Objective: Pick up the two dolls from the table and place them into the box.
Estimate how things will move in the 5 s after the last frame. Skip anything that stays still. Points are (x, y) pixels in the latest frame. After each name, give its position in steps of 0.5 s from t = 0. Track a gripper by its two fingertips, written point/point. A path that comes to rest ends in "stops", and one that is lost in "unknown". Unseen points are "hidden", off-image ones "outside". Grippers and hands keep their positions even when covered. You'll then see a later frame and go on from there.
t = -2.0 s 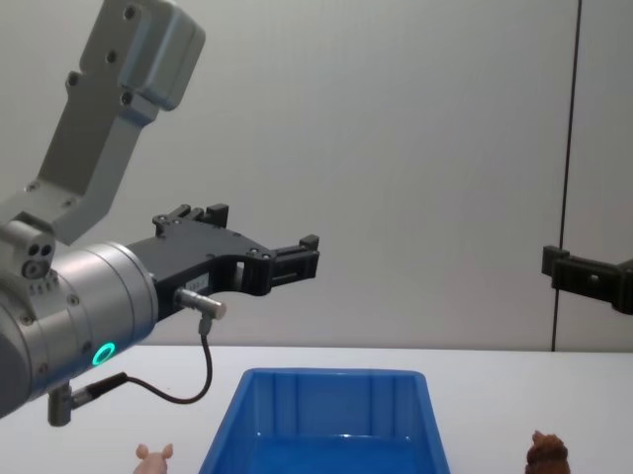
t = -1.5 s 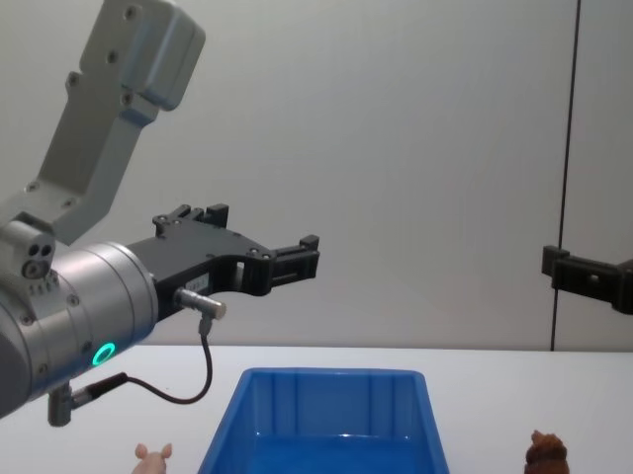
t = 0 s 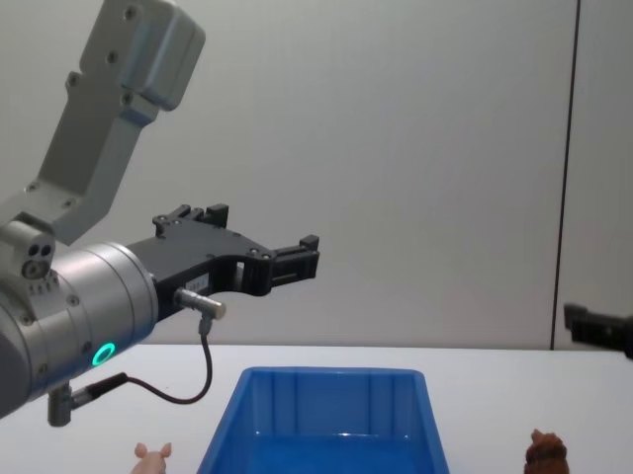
blue round toy: hidden hidden hidden hidden hidden hidden hidden (511, 335) (448, 353) (365, 402) (318, 461)
robot's right gripper: (568, 322)/outside (587, 392)/outside (621, 455)/outside outside outside outside (612, 435)/(627, 429) (532, 334)/(544, 329) (423, 344)/(435, 339) (346, 385)/(358, 380) (314, 397)/(355, 379)

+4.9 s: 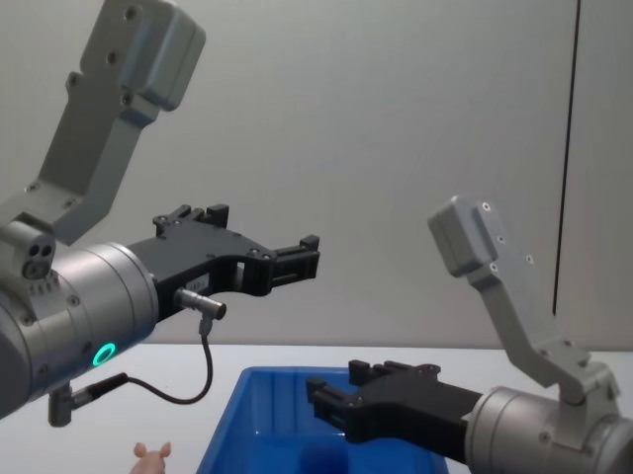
blue round toy: (323, 461) (298, 459) (278, 457) stops
brown lion figurine: (547, 462) (547, 462) (547, 462) (547, 462) (547, 462) (547, 462) (547, 462) (541, 461) (533, 448) (496, 378) (410, 398)
robot's right gripper: (315, 396)/(349, 381) (335, 394)/(403, 366) (409, 391)/(488, 362) (479, 419)/(565, 389) (515, 472)/(606, 443) outside outside outside outside (484, 399)/(515, 393) (395, 359)/(424, 353)

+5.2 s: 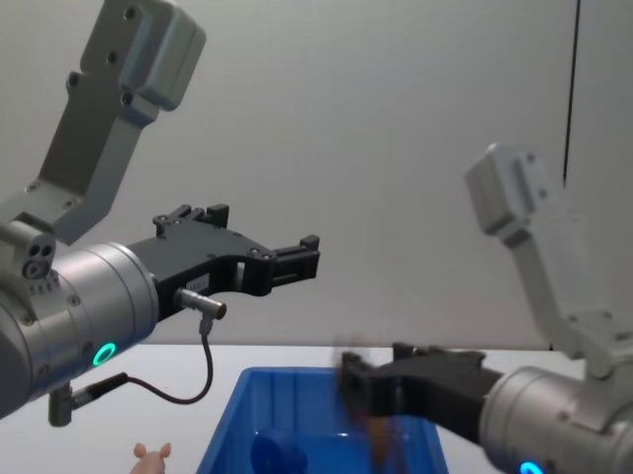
brown lion figurine: (372, 417) (346, 448) (335, 461) stops
robot's left gripper: (221, 216)/(305, 245) (221, 216)/(305, 245) (221, 216)/(305, 245) (221, 216)/(305, 245) (203, 228)/(288, 253) (161, 284)/(248, 301) (119, 360)/(208, 373) (90, 417)/(183, 430) (70, 463)/outside outside outside
robot's right gripper: (352, 370)/(389, 362) (319, 400)/(395, 383) (394, 388)/(481, 370) (475, 385)/(567, 367) (503, 384)/(597, 367) (511, 385)/(606, 367) stops

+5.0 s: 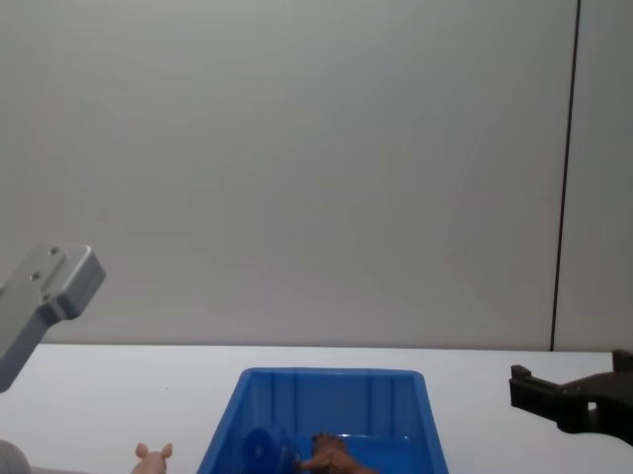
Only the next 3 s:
brown lion figurine: (335, 461) (335, 461) (335, 461) (335, 461) (343, 459) (364, 452) (361, 452)
pink pig figurine: (150, 465) (151, 466) (154, 447) (164, 386) (209, 364) (284, 440) (274, 471)
robot's left gripper: outside outside outside (135, 398)/(167, 405) (176, 311)/(207, 321) (237, 267)/(281, 286) (293, 252)/(361, 287)

